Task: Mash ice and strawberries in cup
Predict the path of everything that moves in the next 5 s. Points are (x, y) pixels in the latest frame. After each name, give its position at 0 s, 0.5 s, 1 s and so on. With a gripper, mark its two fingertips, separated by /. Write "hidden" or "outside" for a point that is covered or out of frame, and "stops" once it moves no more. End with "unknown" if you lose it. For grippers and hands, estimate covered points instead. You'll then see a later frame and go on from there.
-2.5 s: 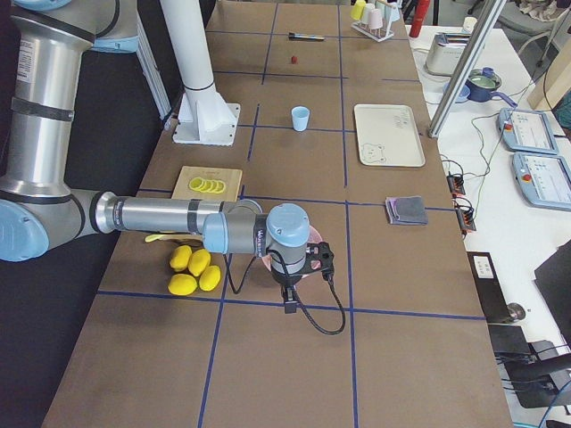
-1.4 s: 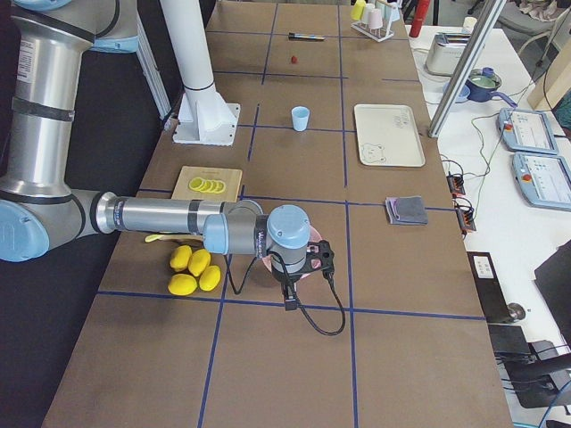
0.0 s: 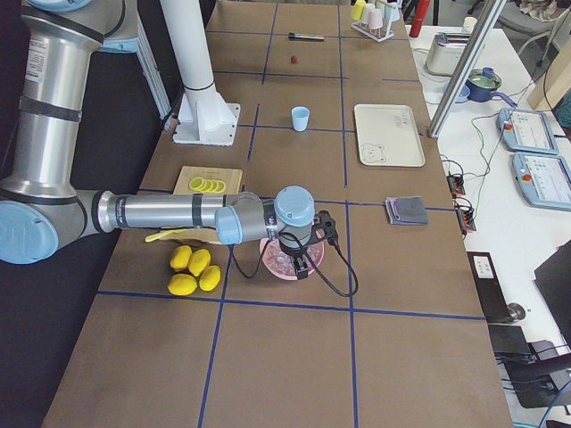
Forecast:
clear ice cube: (289, 262) (289, 262) (289, 262) (289, 262) (289, 262) (289, 262) (289, 262) (289, 262) (289, 261) (289, 259) (290, 243)
robot's right gripper: (289, 244)/(299, 272) (287, 235)/(299, 259) (281, 234)/(293, 257) (278, 236)/(287, 260) (277, 243)/(284, 266) (278, 246)/(283, 265) (279, 247)/(284, 265) (280, 246)/(285, 264) (281, 247)/(285, 263) (281, 250)/(282, 257) (280, 244)/(281, 251)

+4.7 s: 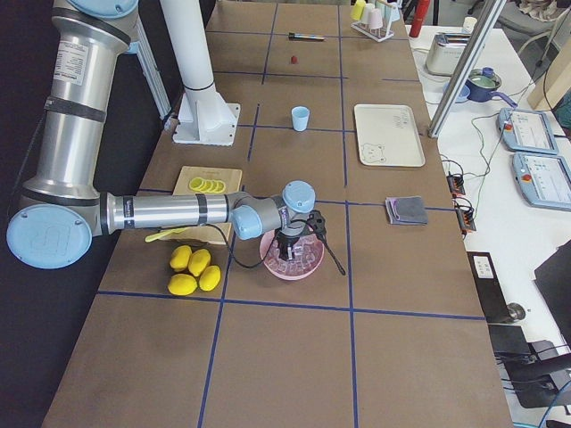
clear ice cube: (289, 258) (290, 235) (293, 201) (300, 148) (298, 130) (296, 111) hidden hidden hidden hidden hidden
robot's right gripper: (280, 249)/(282, 255) (278, 238)/(280, 244) (292, 193)/(293, 200) (301, 131)/(300, 136) (295, 102)/(293, 107) (294, 110)/(292, 114) (296, 108)/(294, 113) (298, 107)/(296, 112) (302, 100)/(296, 113) (309, 113)/(301, 132) (303, 161)/(296, 183)

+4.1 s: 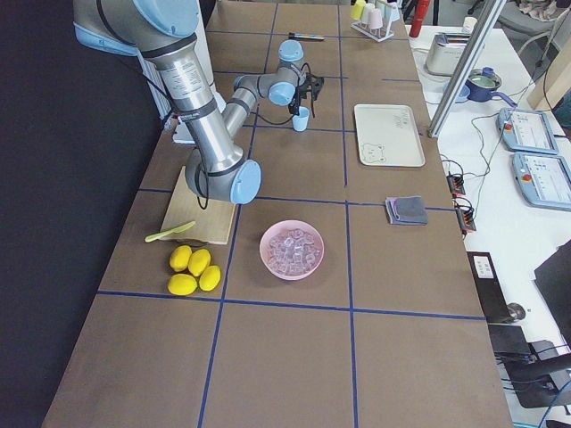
clear ice cube: (282, 251) (282, 251) (282, 251) (282, 251) (282, 251) (282, 251) (282, 251) (282, 251) (282, 250) (283, 243) (287, 220)
robot's right gripper: (304, 100)/(297, 115) (309, 122)/(301, 141) (300, 173)/(293, 195) (290, 205)/(283, 228) (289, 226)/(280, 249) (292, 231)/(283, 253) (293, 233)/(286, 250) (293, 233)/(287, 249) (293, 233)/(287, 248) (291, 235)/(288, 242) (294, 215)/(292, 222)

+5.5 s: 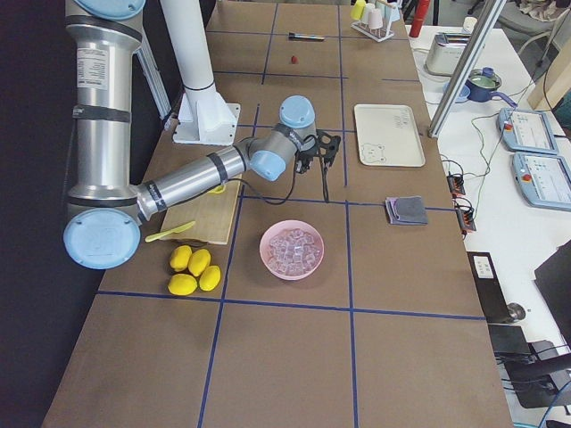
clear ice cube: (301, 171) hidden hidden (297, 110) hidden hidden hidden hidden hidden hidden hidden
robot's right gripper: (309, 161)/(307, 167) (304, 114)/(301, 119) (301, 103)/(298, 107) (298, 105)/(295, 110) (300, 103)/(294, 111) (309, 108)/(301, 120) (308, 155)/(300, 169) (298, 199)/(289, 222) (290, 224)/(291, 248) (291, 232)/(297, 256) (293, 237)/(300, 260)

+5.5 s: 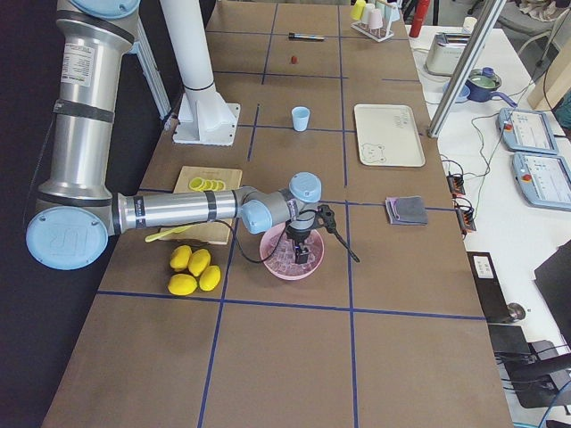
clear ice cube: (302, 259) (302, 257) (302, 252) (305, 224) (309, 187) hidden hidden (299, 109) hidden hidden hidden
robot's left gripper: outside outside outside outside outside outside outside outside outside outside (298, 14)/(299, 19)
robot's right gripper: (290, 239)/(298, 261) (291, 240)/(297, 260) (294, 246)/(297, 253) (299, 225)/(301, 232) (309, 156)/(308, 163) (298, 109)/(296, 115) (295, 100)/(293, 105) (300, 104)/(298, 109) (299, 99)/(294, 112) (305, 93)/(297, 112) (320, 129)/(311, 151)

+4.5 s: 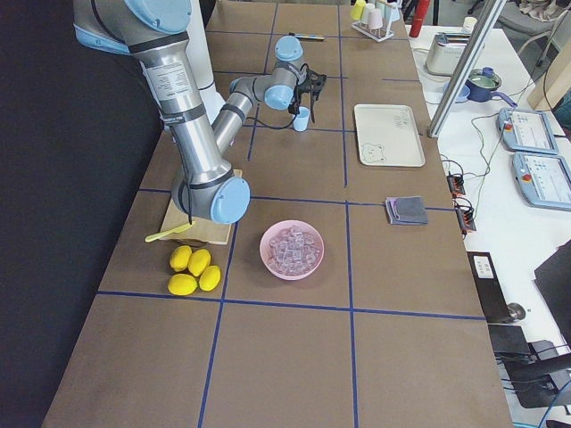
red strawberry: hidden (294, 60) (294, 60) (294, 60) (294, 60) (294, 60) (294, 60) (294, 60) (298, 70) (302, 81) (298, 89)
robot's left gripper: outside (298, 16)/(299, 20) (293, 34)/(293, 41) (294, 44)/(294, 52) (297, 50)/(296, 59) (297, 55)/(297, 63) (295, 58)/(294, 66) (294, 63)/(294, 66) (298, 65)/(298, 68) (303, 84)/(303, 86) (299, 97)/(299, 99)
robot's right gripper: (307, 94)/(298, 114) (320, 132)/(311, 155) (315, 153)/(308, 177) (315, 157)/(308, 181) stops

